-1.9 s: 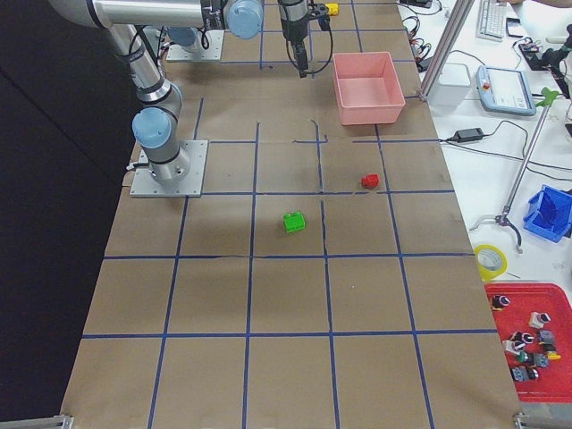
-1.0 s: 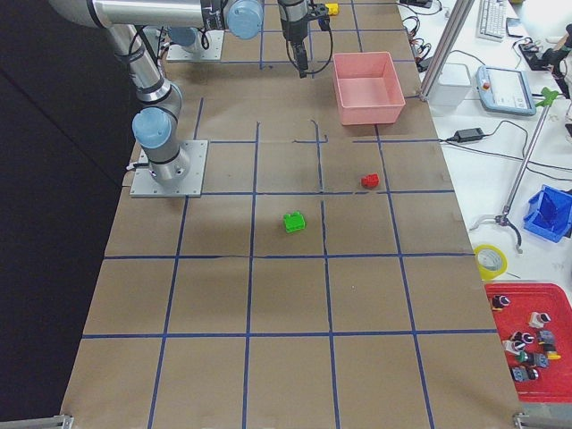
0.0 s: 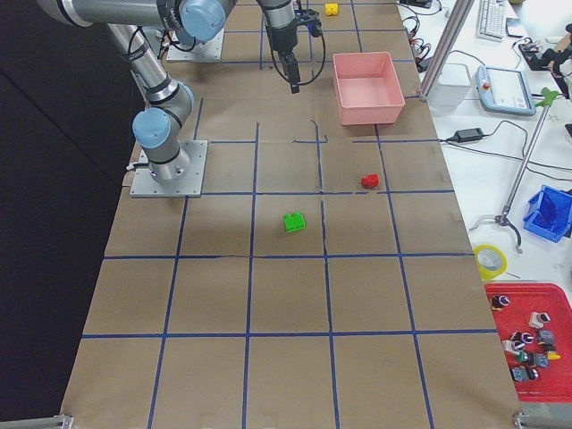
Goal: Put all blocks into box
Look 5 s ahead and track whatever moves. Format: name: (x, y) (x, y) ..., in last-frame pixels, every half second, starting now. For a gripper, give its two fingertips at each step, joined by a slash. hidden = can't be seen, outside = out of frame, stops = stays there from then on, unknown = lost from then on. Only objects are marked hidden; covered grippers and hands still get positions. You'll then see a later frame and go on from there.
green block: (294, 222) (294, 222) (294, 222) (294, 222) (294, 222) (294, 222) (294, 222) (294, 222) (294, 223) (293, 223) (309, 208)
robot's left gripper: outside outside outside outside outside outside (308, 2)/(291, 3) (309, 15)/(292, 16) (308, 18)/(291, 19) stops
robot's right gripper: (289, 76)/(296, 93) (269, 114)/(278, 136) (265, 162)/(270, 185) (276, 195)/(280, 218) (287, 209)/(292, 232) (294, 205)/(300, 227) (296, 206)/(303, 228) (296, 209)/(303, 230) (292, 212)/(298, 231) (291, 217)/(296, 231) (302, 211)/(308, 226)

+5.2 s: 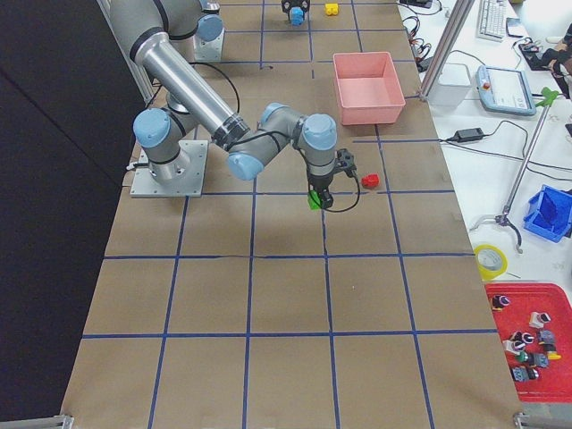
green block: (318, 199) (342, 130) (354, 98) (358, 91) (358, 90) (358, 90) (358, 90) (358, 90) (358, 90) (358, 90) hidden
blue block: (297, 16) (297, 15) hidden hidden hidden hidden hidden hidden (362, 57) (360, 72) (360, 72)
robot's left gripper: (305, 21)/(291, 22) (304, 21)/(294, 21) (311, 10)/(300, 12) outside outside outside outside/(361, 4) (370, 28)/(370, 35) (366, 54)/(366, 63) (368, 52)/(369, 63) (371, 21)/(374, 33)
robot's right gripper: (316, 193)/(323, 208) (345, 121)/(354, 133) (356, 71)/(365, 83) (357, 64)/(369, 75) (358, 64)/(374, 80) (364, 97)/(380, 113) (368, 134)/(379, 152) (367, 160)/(375, 178) (365, 172)/(371, 191) stops

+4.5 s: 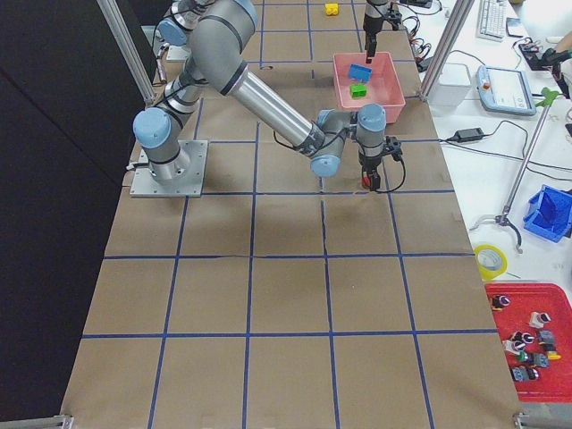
red block: (370, 181) (372, 171) (373, 161) (375, 151) (369, 99) (371, 67) (375, 67) (375, 78) (376, 90) (377, 102) (377, 102)
robot's left gripper: (368, 52)/(370, 63) (371, 21)/(374, 33) outside outside outside outside (330, 4)/(332, 13) (330, 8)/(332, 16) (331, 9)/(333, 16) (332, 7)/(334, 13) outside
robot's right gripper: (366, 172)/(373, 191) (366, 171)/(371, 187) (368, 178)/(370, 185) (373, 154)/(376, 161) (365, 93)/(366, 100) (369, 64)/(370, 72) (372, 58)/(373, 73) (372, 55)/(375, 75) (366, 62)/(373, 81) (329, 54)/(335, 74) (293, 53)/(297, 70)

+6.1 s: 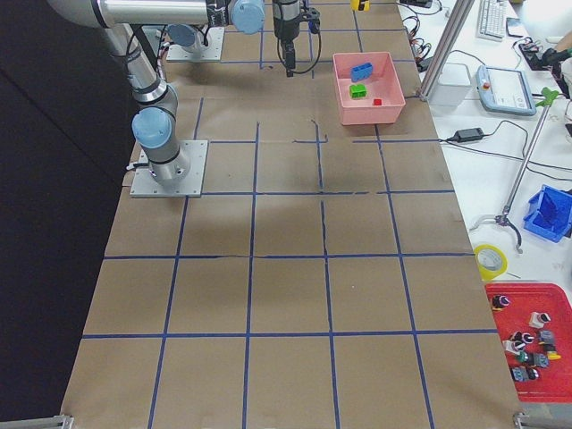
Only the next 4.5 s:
yellow block: (360, 4) (361, 50) (360, 65) (359, 79) stops
robot's left gripper: (358, 8)/(362, 14) (360, 50)/(364, 58) (360, 64)/(364, 73) (365, 40)/(370, 51) outside/(351, 7) outside outside stops

